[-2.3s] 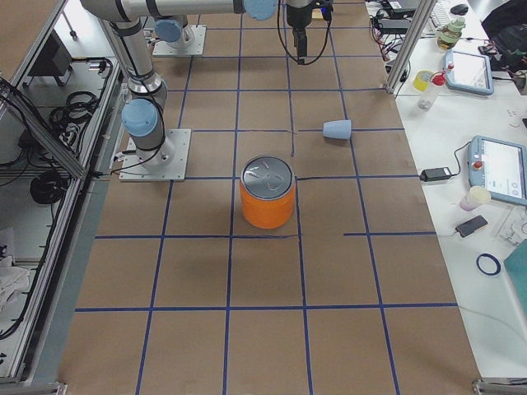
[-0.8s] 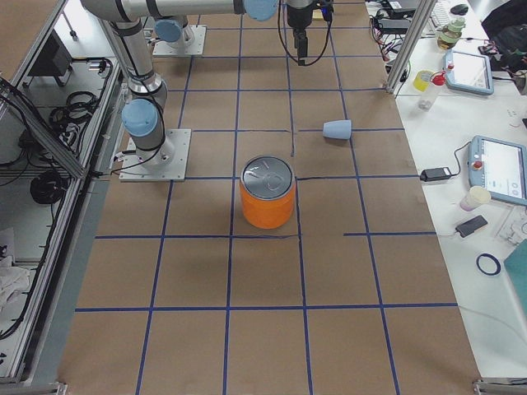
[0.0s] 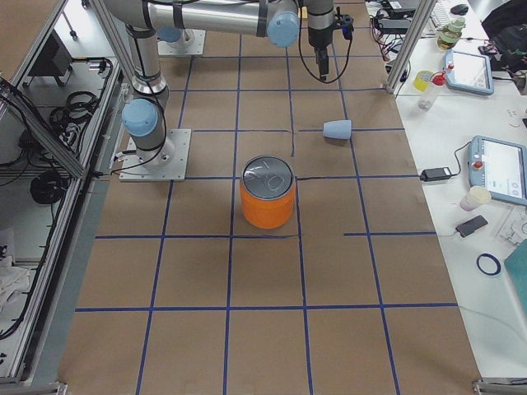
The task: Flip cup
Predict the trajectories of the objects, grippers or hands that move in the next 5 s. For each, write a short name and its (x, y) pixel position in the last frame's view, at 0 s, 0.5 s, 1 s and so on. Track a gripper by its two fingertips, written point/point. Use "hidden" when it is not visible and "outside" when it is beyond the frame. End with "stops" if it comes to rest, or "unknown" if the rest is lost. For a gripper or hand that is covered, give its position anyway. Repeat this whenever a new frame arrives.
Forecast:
light blue cup: (337, 129) (337, 129) (337, 129) (336, 121) (335, 110) (333, 100) (316, 78) (308, 72) (304, 74) (300, 76) (299, 76)
left gripper: (324, 81)/(322, 68) (333, 106)/(331, 93) (342, 131)/(340, 118) (343, 129)/(340, 115) (342, 119)/(338, 106) (340, 109)/(335, 96) (327, 81)/(316, 72) (319, 72)/(305, 65) (315, 72)/(299, 68) (311, 72)/(293, 71) (312, 72)/(290, 71)

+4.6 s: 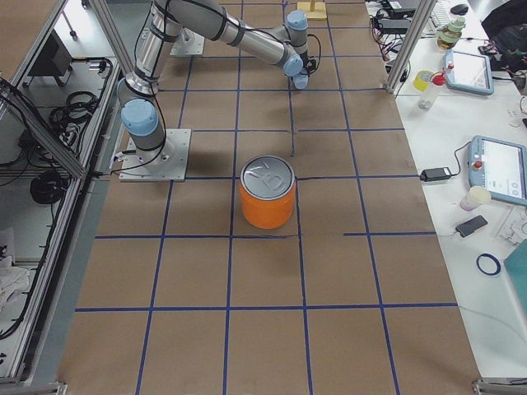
left gripper: (310, 72)/(292, 72) (312, 72)/(290, 71) (314, 62)/(291, 60) (316, 51)/(291, 49) (310, 57)/(289, 51) (304, 63)/(287, 54) (300, 67)/(286, 55) (298, 68)/(287, 56) (296, 69)/(287, 57) (290, 70)/(287, 58) (288, 70)/(286, 58)
right gripper: outside outside outside outside outside outside (304, 44)/(303, 49) (303, 52)/(302, 58) (302, 60)/(301, 67) (303, 62)/(302, 67) (307, 56)/(305, 59)

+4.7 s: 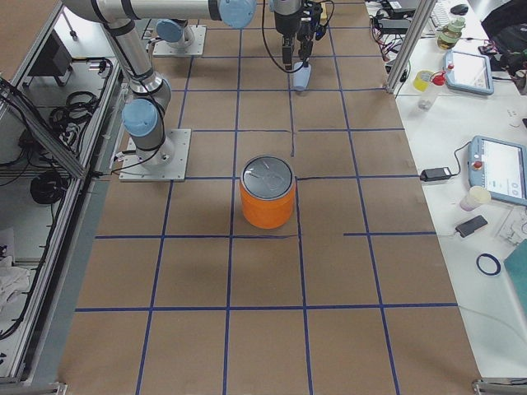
light blue cup: (301, 76) (307, 63) (312, 50) (316, 41) (319, 33) (321, 28) (319, 31) stops
right gripper: (304, 63)/(302, 67) (309, 51)/(307, 54) (315, 39)/(313, 41) (318, 33)/(316, 33) (320, 28)/(320, 26) (321, 27)/(321, 23) (320, 30)/(320, 26) (319, 30)/(319, 26) outside outside outside

